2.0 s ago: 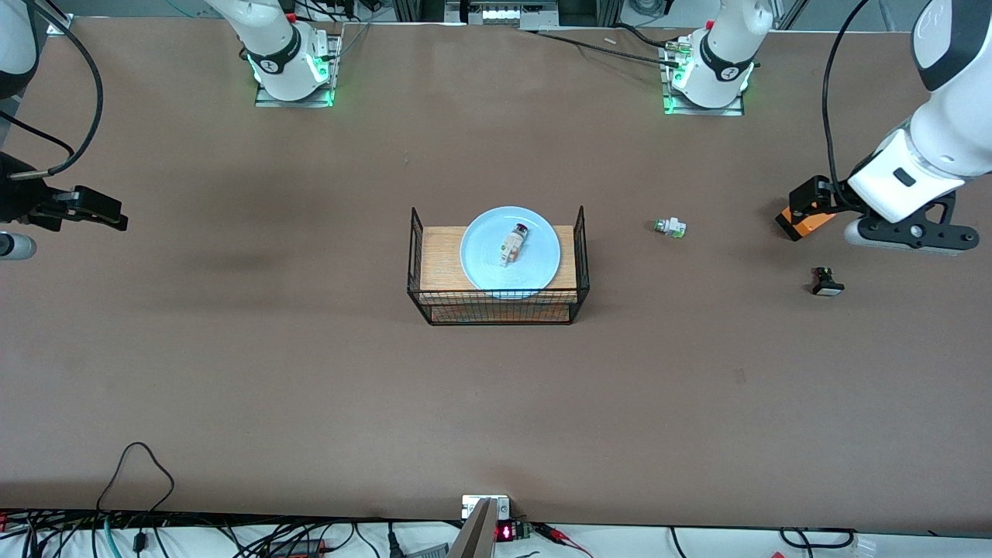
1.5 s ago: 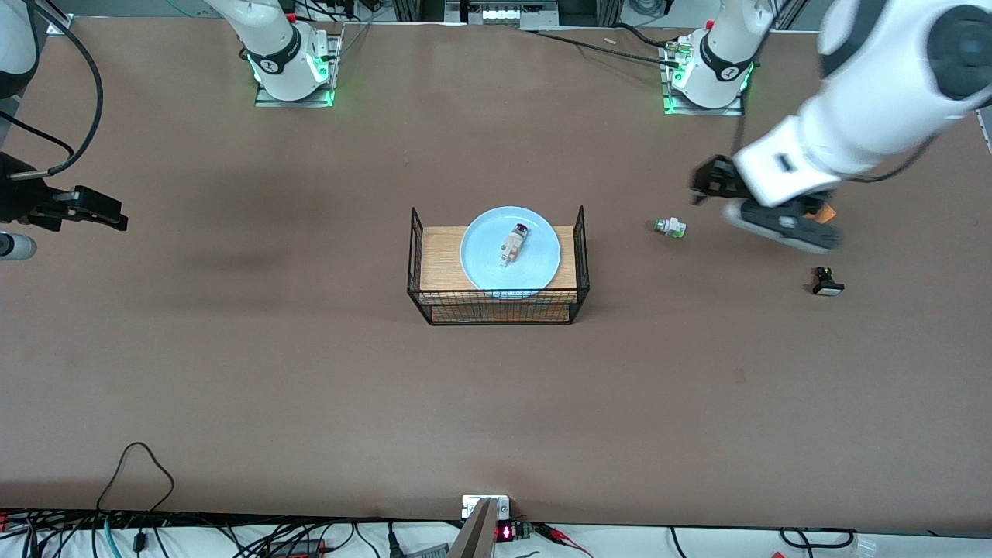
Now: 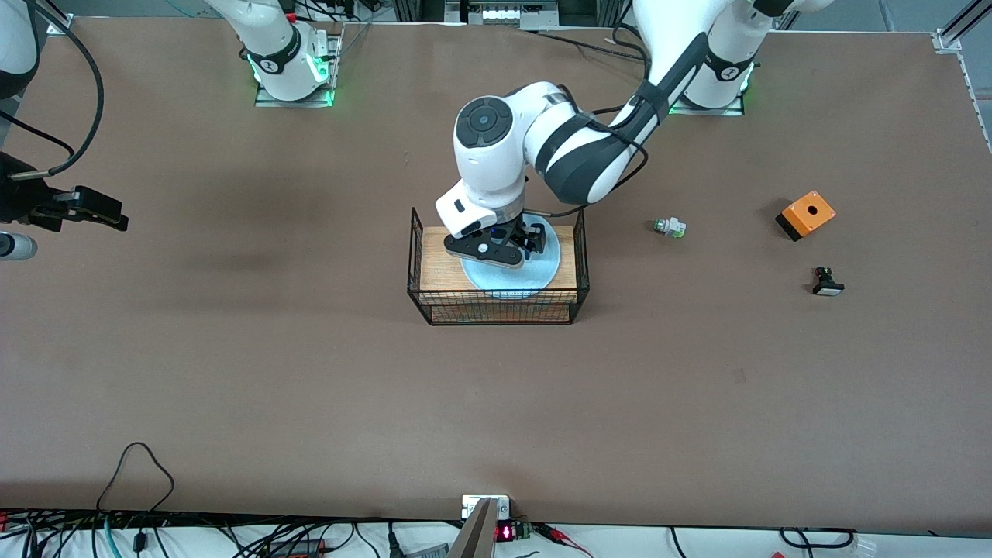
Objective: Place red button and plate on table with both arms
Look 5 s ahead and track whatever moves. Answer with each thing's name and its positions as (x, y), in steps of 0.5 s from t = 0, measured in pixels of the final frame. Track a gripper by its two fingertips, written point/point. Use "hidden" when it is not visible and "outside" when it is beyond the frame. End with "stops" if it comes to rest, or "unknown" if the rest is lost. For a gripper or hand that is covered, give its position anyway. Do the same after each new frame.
red button with white body: hidden hidden hidden hidden (761, 284) (760, 295) (749, 298) stops
robot's left gripper: (483, 245)/(527, 254) (497, 251)/(514, 255) (526, 246)/(544, 249) (692, 288)/(712, 293) (748, 307)/(765, 313) (746, 311)/(760, 318) (730, 305)/(758, 319) (751, 281)/(798, 299) (804, 256)/(866, 266) (817, 229)/(882, 230) (824, 212)/(889, 212)
robot's right gripper: (62, 226)/(123, 225) (62, 226)/(123, 225) (70, 226)/(131, 226) (148, 213)/(206, 225) (273, 181)/(321, 209) (337, 194)/(375, 226) (420, 193)/(447, 232) (437, 203)/(464, 240) (452, 222)/(480, 257) (458, 224)/(486, 255) (470, 235)/(480, 246)

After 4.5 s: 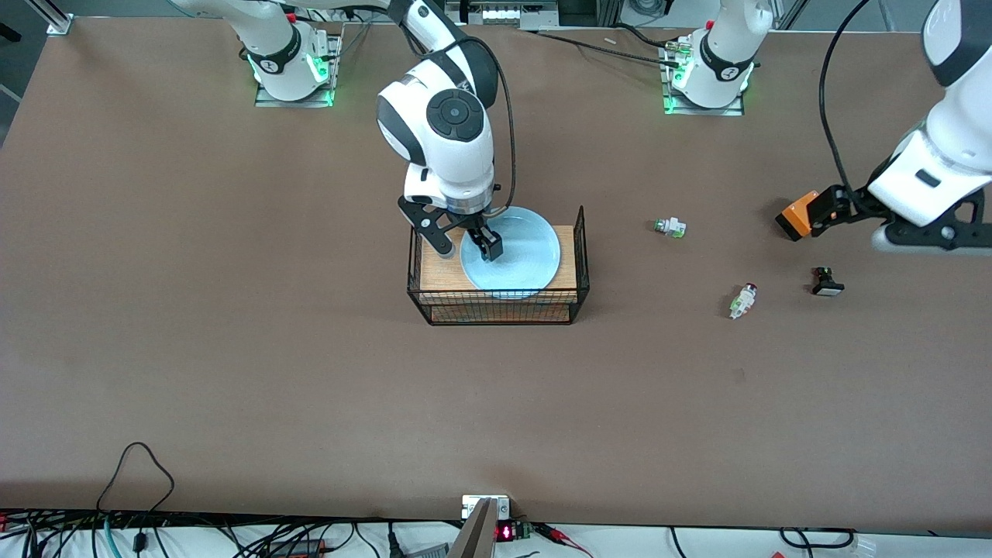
light blue plate: (510, 251) (517, 253) (518, 249) (511, 236) (503, 222) (478, 174) (442, 104) (334, 130) (274, 182) (263, 224) (243, 257)
robot's left gripper: (815, 231)/(880, 233) (825, 214)/(889, 214) (821, 210)/(887, 211) (820, 211)/(885, 212) (818, 210)/(883, 211) (817, 210)/(882, 211) (815, 208)/(880, 210) (814, 208)/(879, 209) stops
robot's right gripper: (458, 224)/(486, 255) (469, 234)/(480, 246) (477, 234)/(480, 237) (470, 209)/(471, 210) (463, 182)/(464, 183) (453, 147)/(454, 148) (395, 60)/(396, 61) (273, 100)/(275, 101) (208, 173)/(210, 173) (204, 221)/(205, 221) (183, 263)/(184, 263)

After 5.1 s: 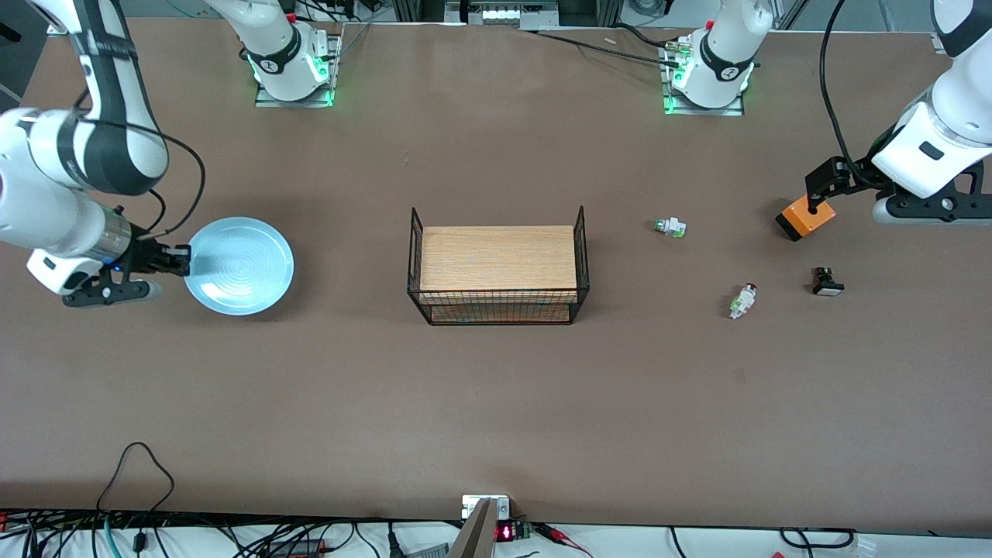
light blue plate: (239, 265) (252, 291) (263, 309) (269, 318) stops
robot's right gripper: (183, 271)/(185, 271) (202, 298)/(203, 298) (214, 315)/(215, 315) (223, 327)/(224, 327) (227, 332)/(229, 332) (221, 334)/(242, 331) (208, 338)/(250, 330) (192, 326)/(236, 317) (123, 271)/(175, 270) (91, 211)/(149, 219) (84, 171)/(146, 176)

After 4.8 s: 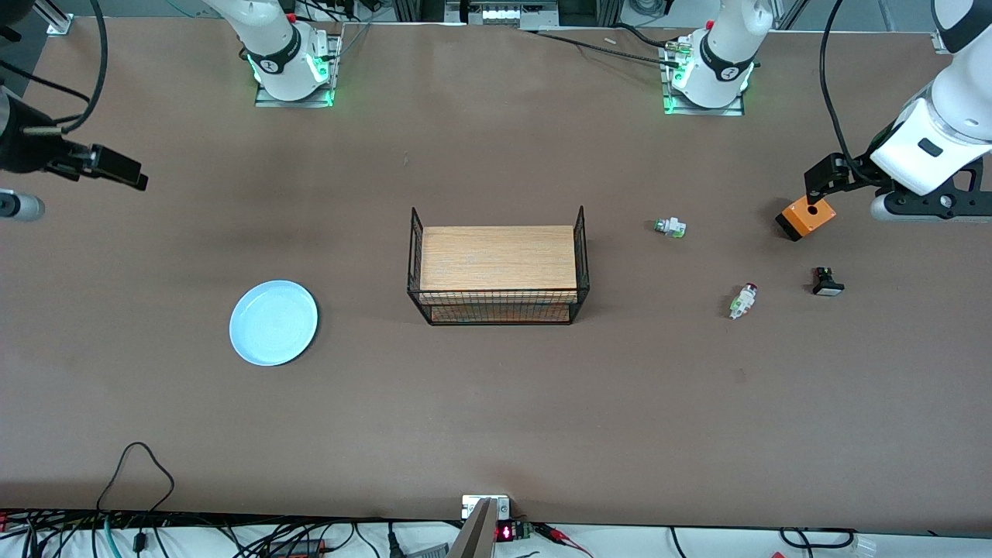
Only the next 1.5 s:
robot's right gripper: (81, 174)/(142, 183) (88, 179)/(150, 179) (69, 196)/(132, 197) (73, 186)/(136, 187)

